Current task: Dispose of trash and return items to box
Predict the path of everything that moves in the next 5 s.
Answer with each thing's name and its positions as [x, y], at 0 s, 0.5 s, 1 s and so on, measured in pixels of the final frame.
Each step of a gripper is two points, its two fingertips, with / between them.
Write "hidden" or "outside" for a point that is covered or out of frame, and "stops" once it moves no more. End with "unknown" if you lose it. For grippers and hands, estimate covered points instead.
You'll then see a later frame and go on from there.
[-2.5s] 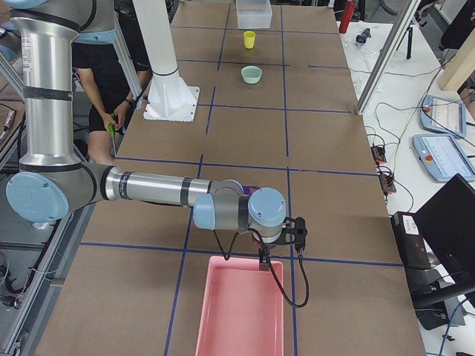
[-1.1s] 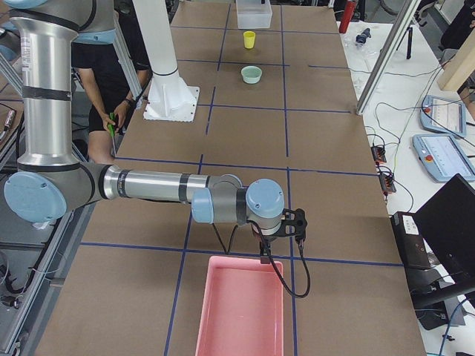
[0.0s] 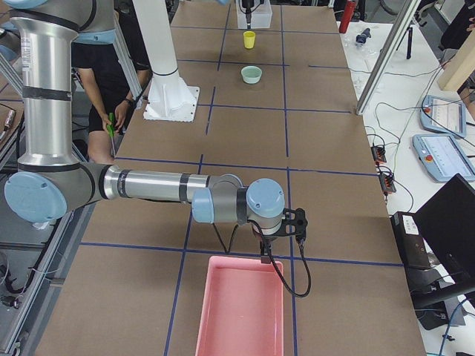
yellow cup: [249, 40] [249, 40] [249, 40] [249, 40] [249, 40] [249, 38] [249, 34] [260, 21] hidden hidden hidden
robot's left gripper: [248, 27]/[248, 32] [247, 30]/[247, 36] [248, 33]/[248, 38] [248, 34]/[248, 40] [248, 38]/[248, 41] [249, 39]/[249, 39] [248, 34]/[248, 34] [259, 21]/[259, 21] [272, 3]/[272, 3] outside outside
robot's right gripper: [267, 229]/[267, 256] [268, 228]/[267, 256] [268, 228]/[267, 256] [268, 228]/[267, 256] [268, 228]/[268, 255] [272, 220]/[272, 248] [275, 203]/[275, 228] [266, 195]/[265, 219] [249, 189]/[247, 211] [234, 190]/[234, 210] [233, 187]/[233, 206]

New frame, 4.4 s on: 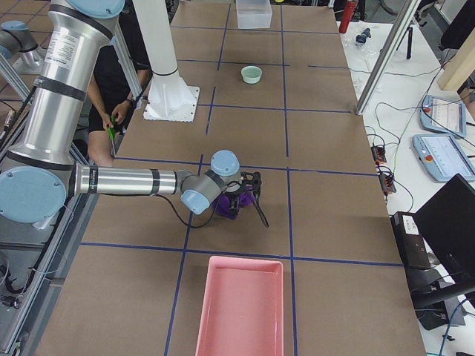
yellow cup: hidden hidden hidden hidden hidden [259, 4] [257, 8] [255, 11] stops
purple cloth: [234, 202] [234, 202] [234, 201] [234, 198] [243, 195] [257, 192] [268, 199] [270, 215] [270, 231] [269, 247] [260, 274]
robot's left gripper: outside outside outside outside outside outside [256, 9]/[256, 10] [254, 15]/[254, 15] [261, 7]/[257, 12] outside/[264, 5] [271, 4]/[267, 9]
robot's right gripper: [237, 190]/[236, 211] [232, 188]/[232, 208] [233, 187]/[233, 204] [234, 193]/[234, 196] [244, 179]/[244, 182] [258, 180]/[258, 183] [268, 193]/[269, 196] [274, 201]/[275, 204] [273, 209]/[274, 212] [269, 232]/[270, 235] [258, 271]/[260, 274]

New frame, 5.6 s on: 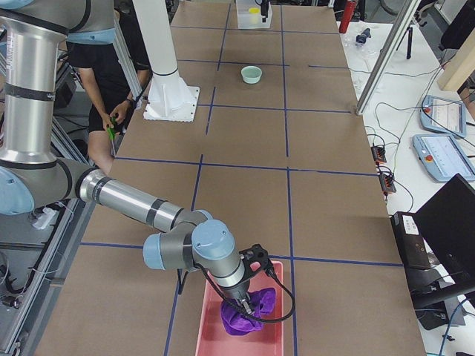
pale green bowl: [252, 74] [252, 74] [252, 74] [252, 74] [252, 74] [251, 74] [254, 68] [263, 48] [268, 28] [272, 14] hidden
robot's left gripper: [265, 21]/[263, 26] [257, 32]/[255, 36] [250, 49]/[250, 54] [249, 64]/[250, 70] [248, 68]/[249, 75] [249, 72]/[249, 75] [250, 69]/[250, 69] [262, 46]/[262, 47] [268, 26]/[268, 26] [273, 7]/[273, 7] outside
robot's right gripper: [246, 302]/[250, 310] [249, 262]/[256, 286] [253, 209]/[256, 235] [257, 199]/[259, 223] [258, 200]/[259, 224] [258, 200]/[259, 224] [257, 200]/[258, 224] [252, 208]/[254, 233] [251, 214]/[252, 240] [253, 212]/[252, 238] [255, 212]/[252, 238]

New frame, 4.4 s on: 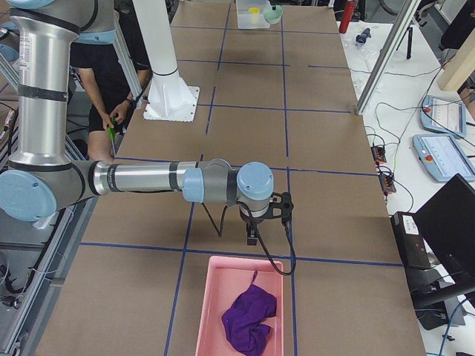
pale green bowl: [272, 14] hidden hidden [254, 7] stops
robot's left gripper: [273, 12]/[273, 13] outside outside outside outside outside outside stops

